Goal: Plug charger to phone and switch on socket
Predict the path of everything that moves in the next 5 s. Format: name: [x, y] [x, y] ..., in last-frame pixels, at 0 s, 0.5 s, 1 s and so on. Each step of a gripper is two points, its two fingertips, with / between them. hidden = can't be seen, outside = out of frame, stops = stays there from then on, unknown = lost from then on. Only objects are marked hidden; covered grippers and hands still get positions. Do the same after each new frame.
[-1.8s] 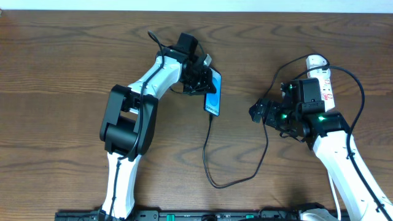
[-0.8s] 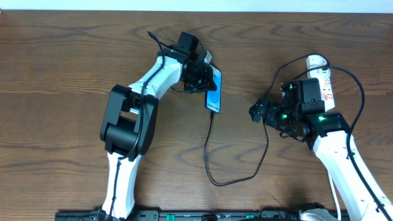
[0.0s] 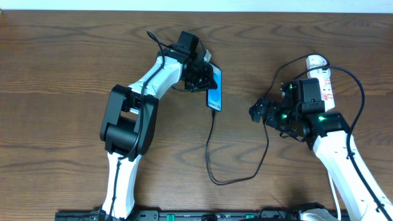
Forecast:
blue-screen smartphone: [214, 87] [214, 89] [214, 91] [214, 92] [213, 93] stops
robot's left gripper: [216, 87]/[216, 87] [215, 89]/[216, 89] [215, 92]/[216, 92] [215, 92]/[216, 92] [211, 93]/[215, 92] [206, 93]/[220, 89] [194, 94]/[213, 90] [172, 93]/[194, 88] [132, 80]/[161, 75] stops
robot's right gripper: [251, 110]/[277, 120] [251, 110]/[277, 120] [251, 110]/[277, 120] [251, 110]/[277, 120] [251, 110]/[277, 120] [251, 110]/[277, 120] [251, 110]/[277, 120] [252, 102]/[277, 111] [257, 90]/[282, 101] [355, 71]/[380, 92] [347, 77]/[368, 99]

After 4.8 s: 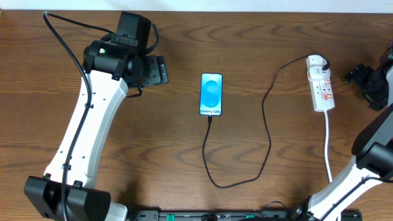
robot's right gripper: [351, 82]/[373, 103] [343, 78]/[361, 101] [341, 79]/[359, 102] [334, 77]/[351, 99] [332, 79]/[347, 102] [331, 80]/[347, 103] [328, 80]/[344, 103] [324, 87]/[340, 110] [338, 77]/[358, 104] [297, 105]/[329, 124] [294, 120]/[327, 137]

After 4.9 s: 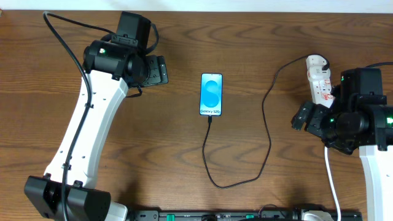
robot's left gripper: [131, 80]/[160, 75] [131, 80]/[160, 75] [131, 80]/[160, 75] [130, 80]/[160, 75] [130, 80]/[160, 75] [130, 80]/[160, 75] [130, 80]/[160, 75] [130, 80]/[160, 75] [130, 80]/[160, 75] [130, 82]/[160, 77] [127, 104]/[156, 99]
robot's right gripper: [294, 120]/[327, 137] [294, 120]/[328, 137] [287, 106]/[321, 116] [284, 107]/[320, 105] [284, 114]/[321, 110] [284, 120]/[320, 117] [280, 126]/[314, 124] stops

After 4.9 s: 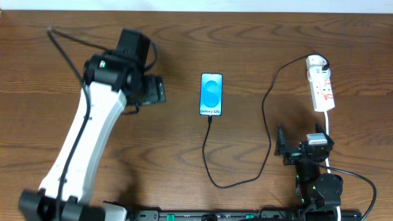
robot's left gripper: [128, 101]/[157, 96] [126, 114]/[155, 114] [123, 124]/[151, 126] [121, 133]/[148, 135] [119, 135]/[147, 138] [113, 123]/[142, 126] [107, 126]/[135, 125] stops

